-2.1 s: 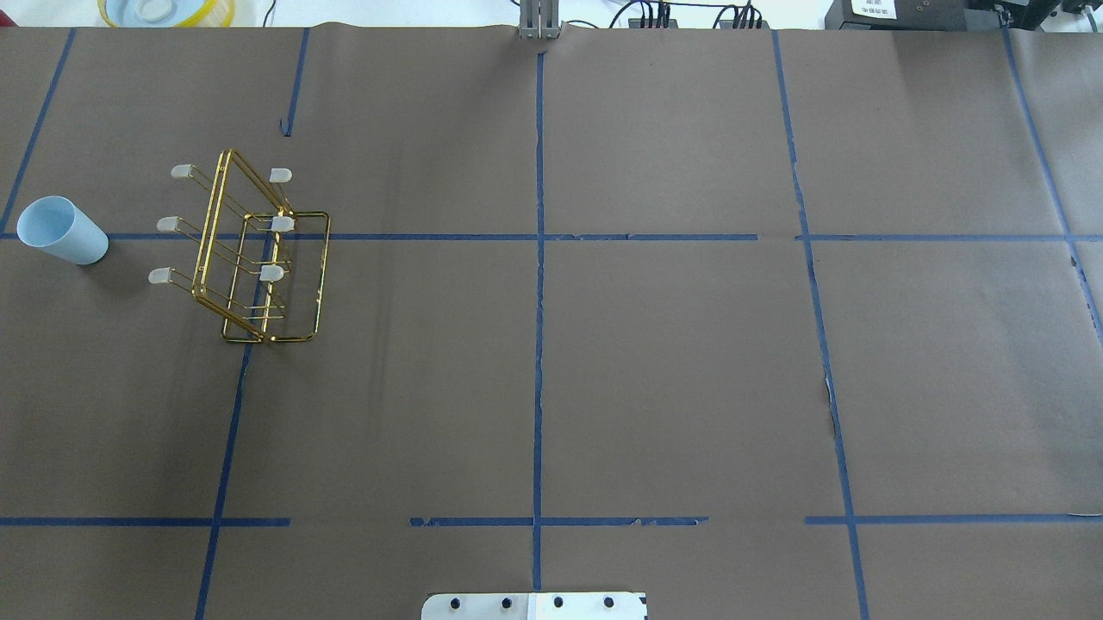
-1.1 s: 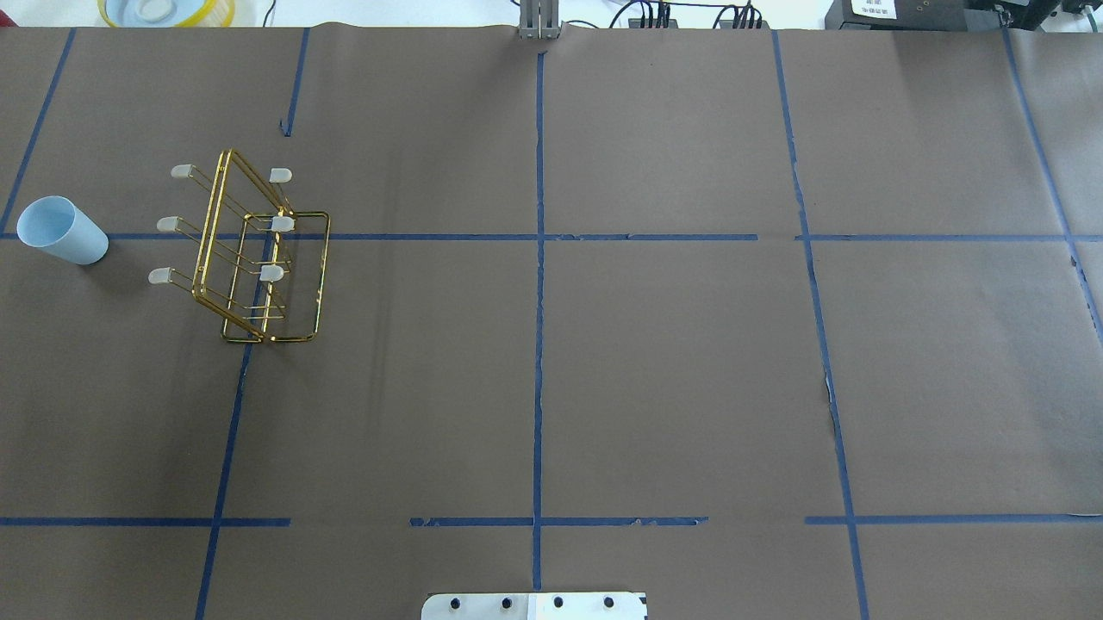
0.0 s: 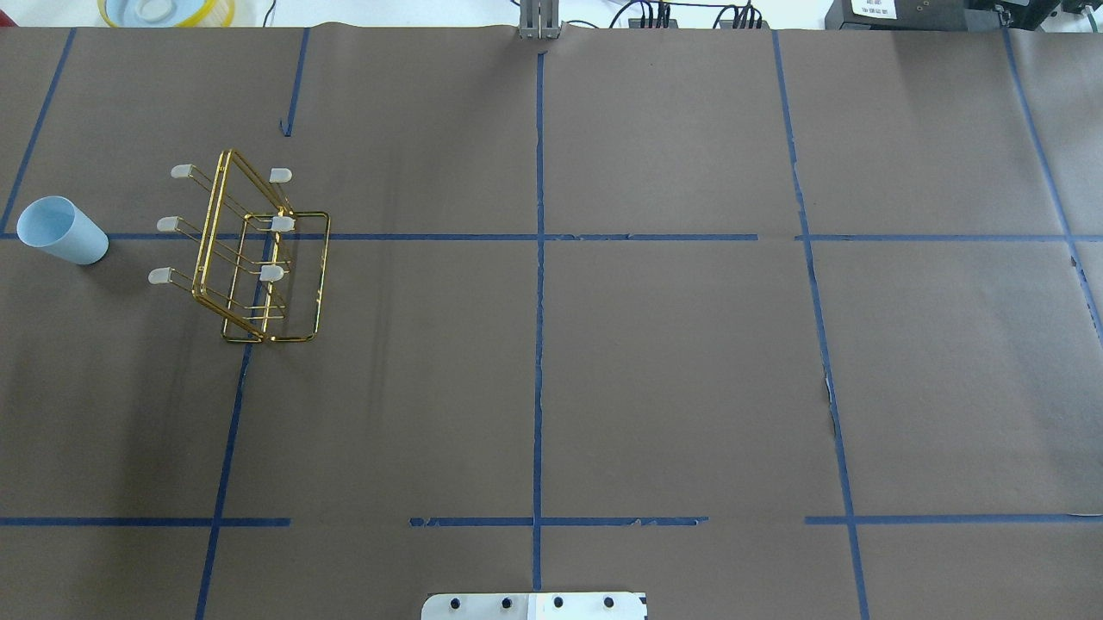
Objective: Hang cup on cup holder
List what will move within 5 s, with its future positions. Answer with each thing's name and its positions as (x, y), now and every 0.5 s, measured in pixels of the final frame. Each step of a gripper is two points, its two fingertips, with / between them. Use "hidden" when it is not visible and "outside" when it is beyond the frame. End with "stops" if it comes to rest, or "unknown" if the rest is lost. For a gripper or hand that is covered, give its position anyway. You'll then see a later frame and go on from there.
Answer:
robot's left gripper: outside outside outside outside/(25, 194) outside/(56, 241) outside/(55, 244) (18, 258)/(81, 269) (22, 245)/(86, 252) (38, 259)/(99, 264) (23, 254)/(85, 257) (36, 245)/(96, 247)

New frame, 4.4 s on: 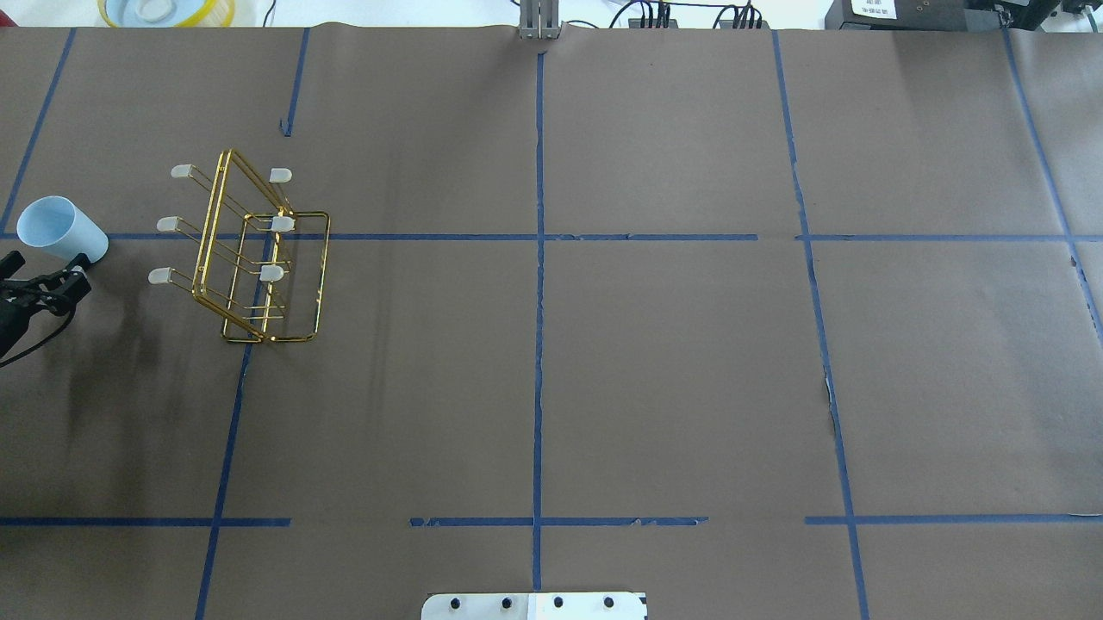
light blue cup: (62, 231) (61, 230) (61, 230) (61, 228) (63, 224) (45, 168) (36, 150) (31, 149) (25, 154) (21, 202) (50, 247)
robot's left gripper: (25, 254)/(87, 258) (35, 248)/(94, 249) (40, 235)/(99, 236) (31, 226)/(91, 226) (41, 221)/(91, 221) (26, 158)/(80, 172) outside/(49, 136) outside/(32, 137) (2, 127)/(30, 158) (16, 185)/(16, 205) (68, 246)/(44, 261)

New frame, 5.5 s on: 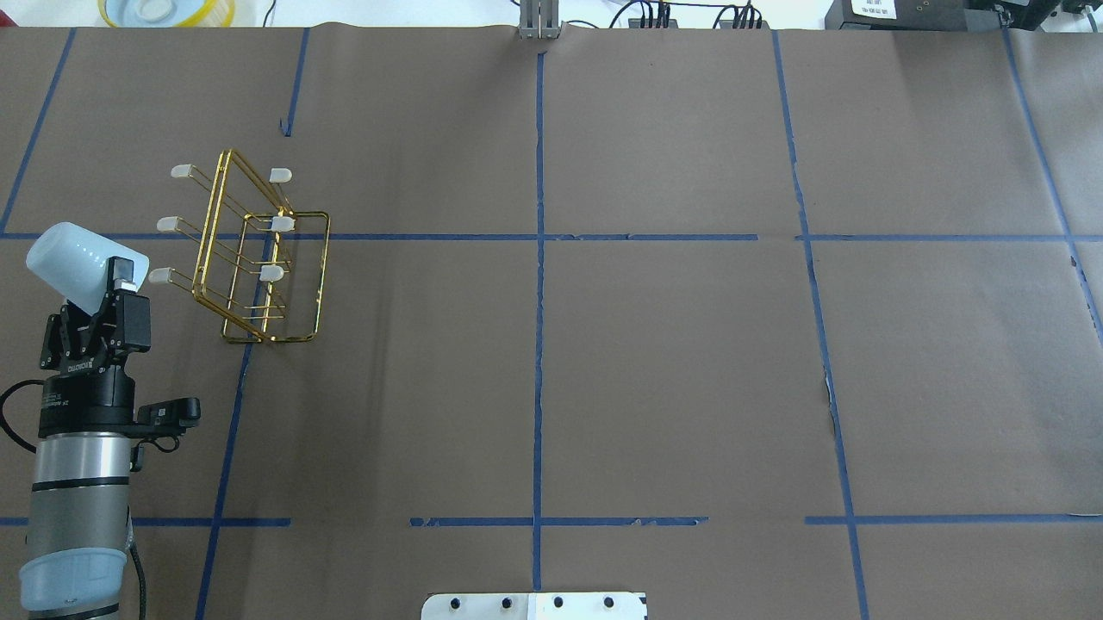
light blue cup: (88, 265) (95, 267) (108, 268) (127, 272) (135, 273) (143, 274) (143, 274) (144, 275) (160, 281) (183, 289) (183, 289)
robot's left gripper: (118, 260)/(83, 271) (120, 262)/(83, 272) (135, 262)/(97, 273) (158, 266)/(120, 275) (174, 269)/(135, 277) (176, 269)/(137, 277) (177, 269)/(138, 277) (178, 269)/(136, 278) (181, 271)/(136, 280) (190, 274)/(136, 284) (177, 259)/(123, 271)

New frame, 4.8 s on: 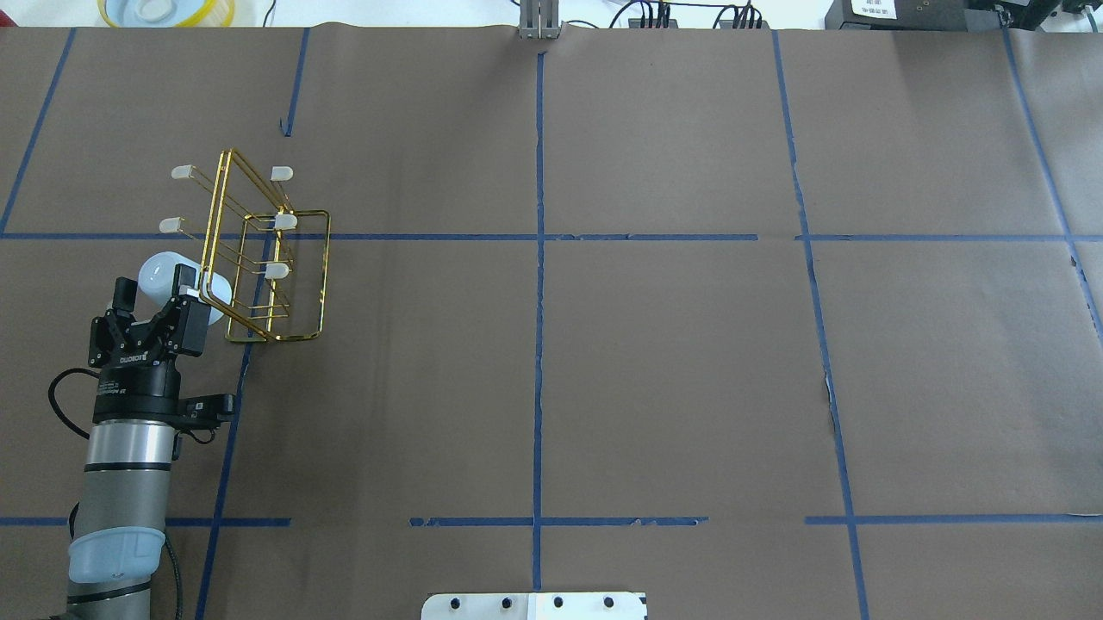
robot's left gripper: (185, 268)/(130, 279) (134, 236)/(82, 249) (6, 184)/outside outside outside outside outside outside outside outside outside

